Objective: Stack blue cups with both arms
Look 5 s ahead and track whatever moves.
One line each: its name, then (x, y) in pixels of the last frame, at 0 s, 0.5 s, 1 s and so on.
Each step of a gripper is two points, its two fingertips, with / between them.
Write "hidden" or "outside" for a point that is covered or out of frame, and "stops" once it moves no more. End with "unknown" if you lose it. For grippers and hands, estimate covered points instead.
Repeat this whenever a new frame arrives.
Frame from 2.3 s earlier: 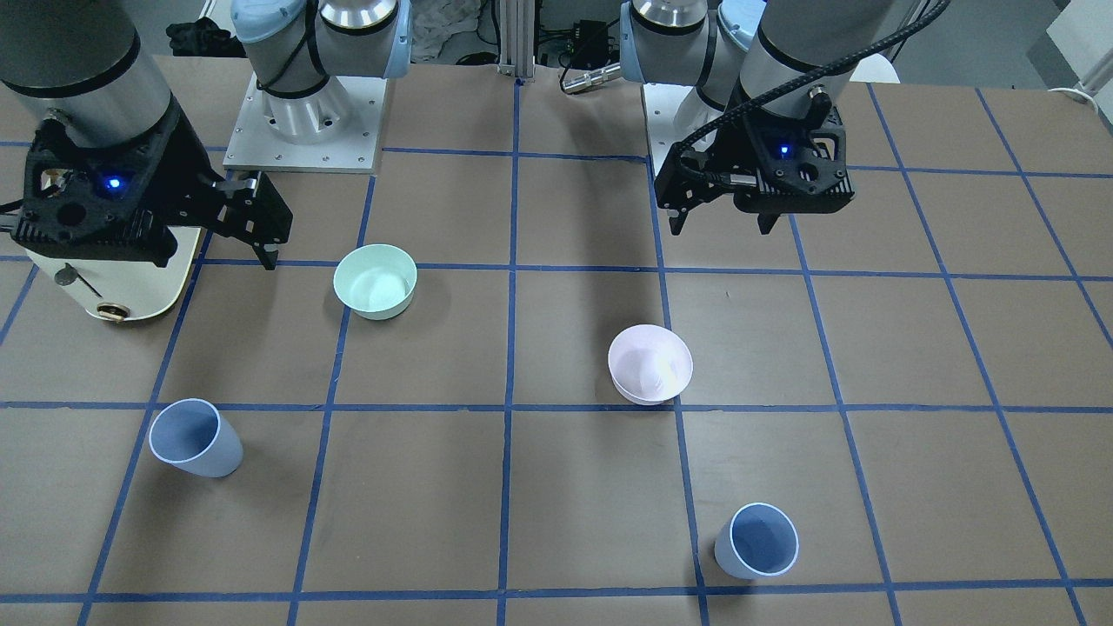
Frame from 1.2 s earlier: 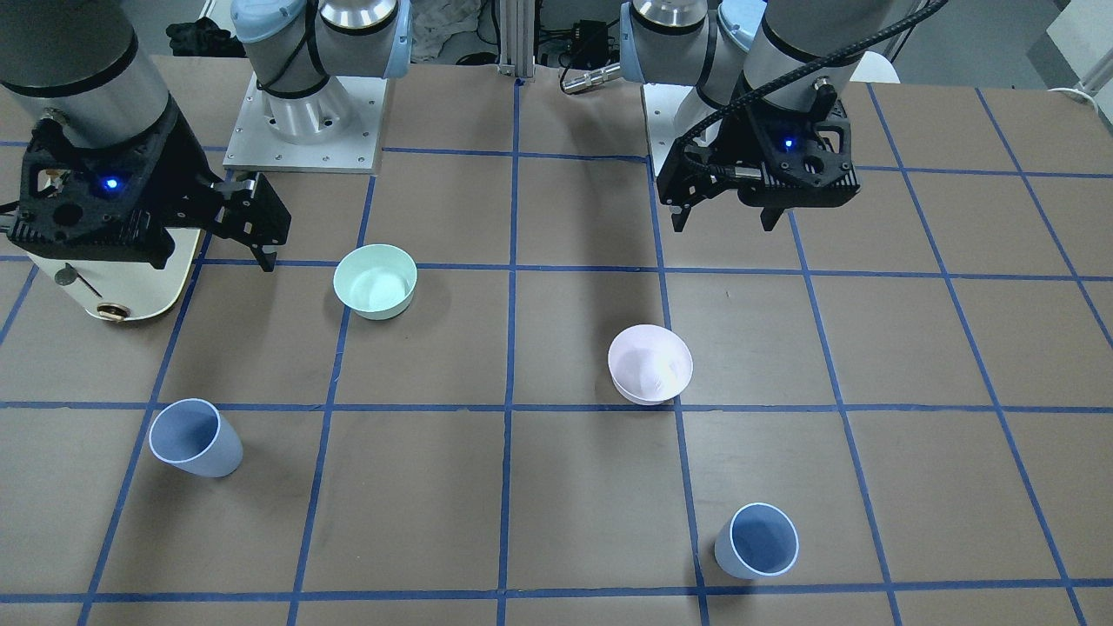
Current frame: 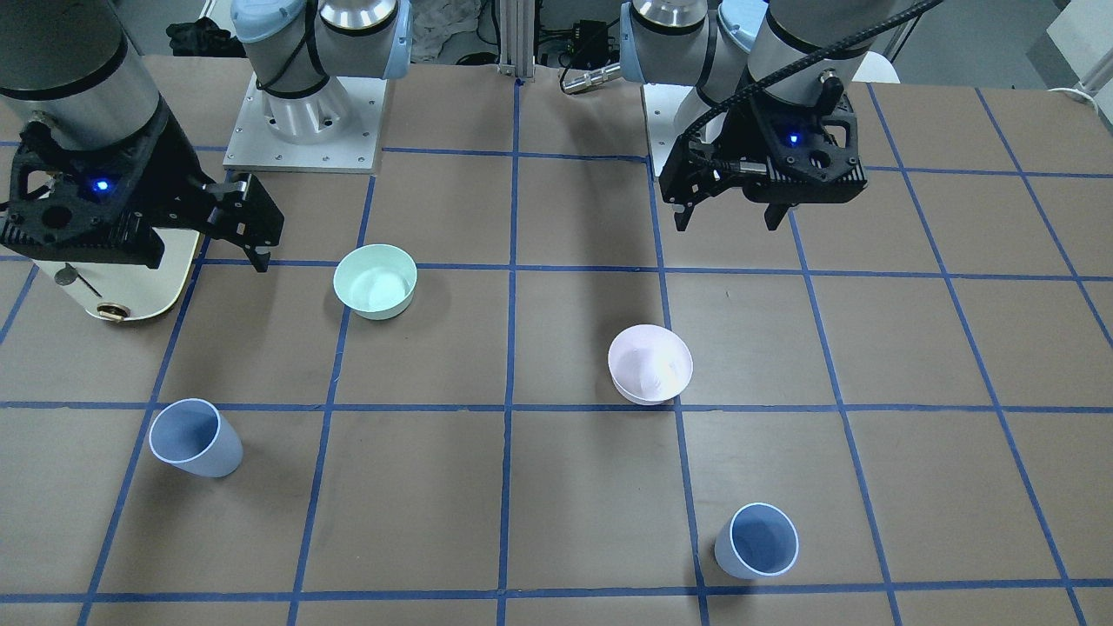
robot's left gripper: (763, 226)/(682, 227) (764, 226)/(682, 226) (765, 224)/(683, 225) (771, 225)/(689, 227) (770, 224)/(688, 226) (771, 224)/(689, 225) (771, 223)/(689, 224) (772, 223)/(689, 224) (772, 222)/(690, 224) (779, 248)/(697, 250) (792, 403)/(707, 407)
robot's right gripper: (261, 265)/(162, 261) (261, 264)/(162, 261) (259, 264)/(161, 260) (259, 264)/(160, 260) (259, 264)/(160, 260) (259, 264)/(160, 260) (258, 264)/(160, 260) (257, 266)/(158, 262) (225, 278)/(126, 272) (221, 277)/(123, 271) (214, 265)/(113, 259)

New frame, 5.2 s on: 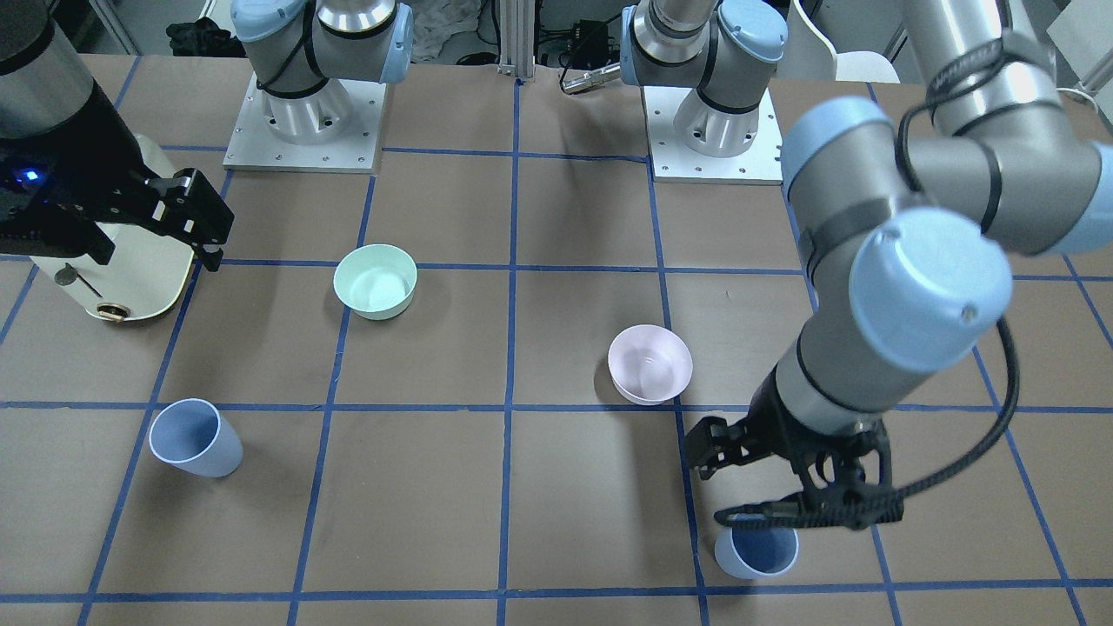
blue cup: (757, 541) (757, 541) (757, 541) (677, 531) (543, 483) (513, 473) (499, 469) stops
robot's left gripper: (788, 462)/(704, 467) (767, 535)/(693, 538) (736, 542)/(714, 543) (651, 525)/(647, 525) (514, 480)/(510, 481) (482, 461)/(477, 462) (511, 450)/(460, 456) (589, 368)/(504, 377) (703, 283)/(616, 288) (747, 262)/(664, 265) (772, 261)/(687, 261)
robot's right gripper: (213, 263)/(113, 257) (218, 259)/(117, 253) (232, 256)/(132, 251) (240, 258)/(140, 254) (237, 258)/(137, 253) (235, 257)/(135, 253) (235, 258)/(135, 254) (223, 274)/(122, 270) (148, 376)/(58, 365) (157, 437)/(77, 429) (186, 430)/(111, 424)

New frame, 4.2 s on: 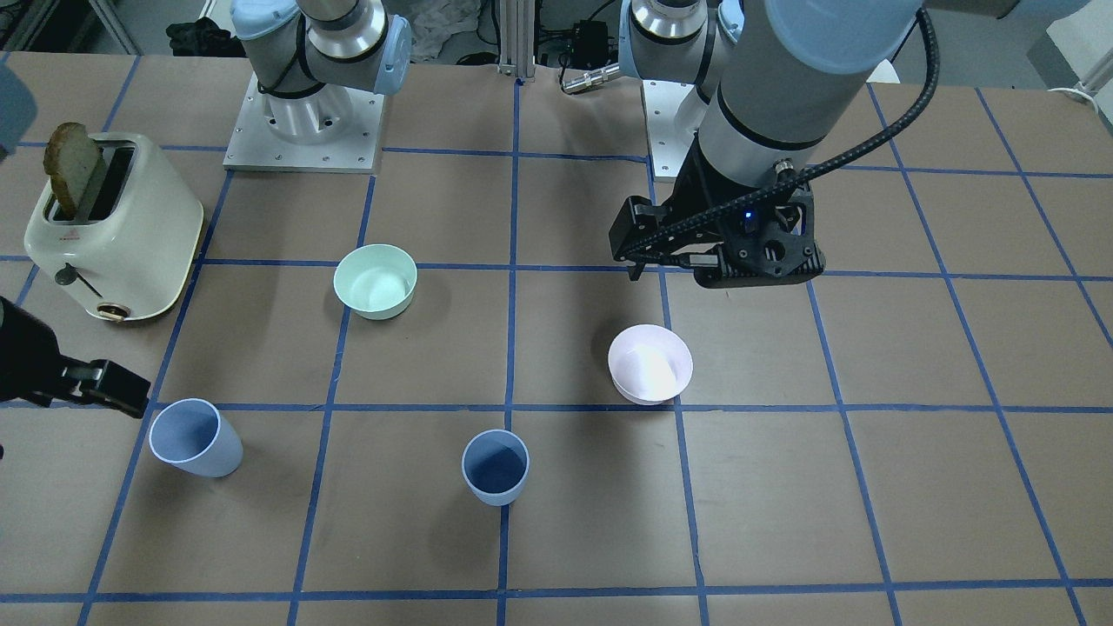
blue cup: (195, 438) (195, 438) (195, 438) (206, 437) (222, 436) (239, 435) (371, 452) (475, 465) (490, 466) (491, 460) (492, 456)
robot's left gripper: (721, 269)/(636, 274) (762, 261)/(678, 263) (773, 260)/(689, 260) (775, 256)/(690, 257) stops
robot's right gripper: (139, 407)/(53, 396) (169, 437)/(91, 431) (193, 429)/(122, 423) (187, 437)/(151, 434) (160, 437)/(157, 437) (191, 428)/(187, 428) (350, 440)/(346, 439) (447, 446)/(443, 445) (452, 451)/(448, 450) (457, 447)/(453, 446) (458, 438)/(454, 438)

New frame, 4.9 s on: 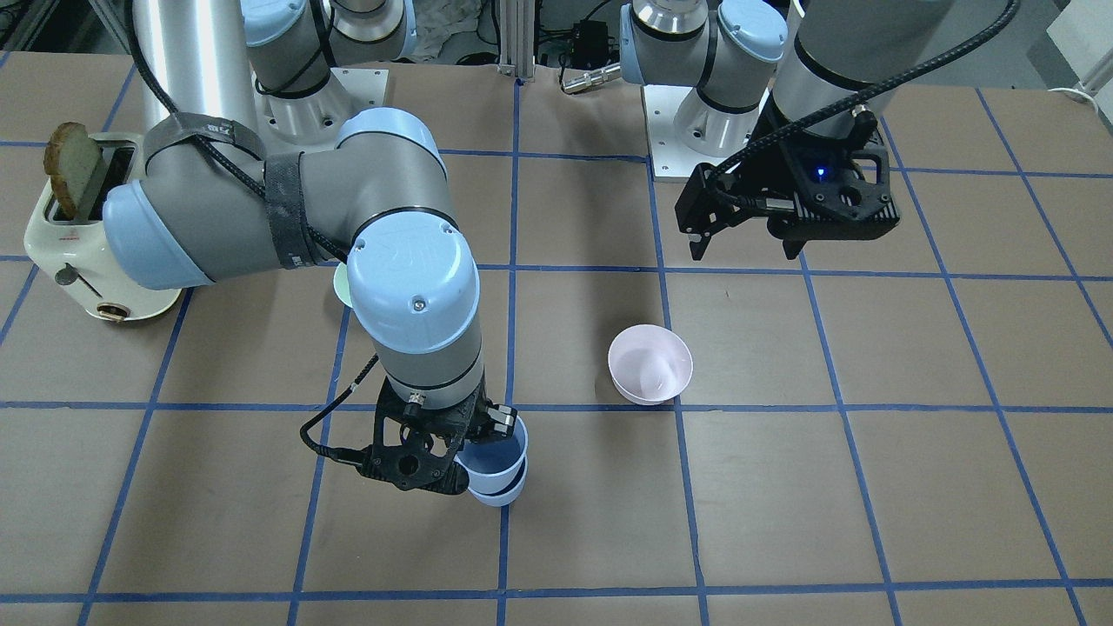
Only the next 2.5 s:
robot's right gripper: (457, 439)/(453, 438) (466, 443)/(445, 439) (415, 460)/(337, 447) (289, 405)/(197, 396) (276, 279)/(181, 270) (272, 250)/(176, 241)

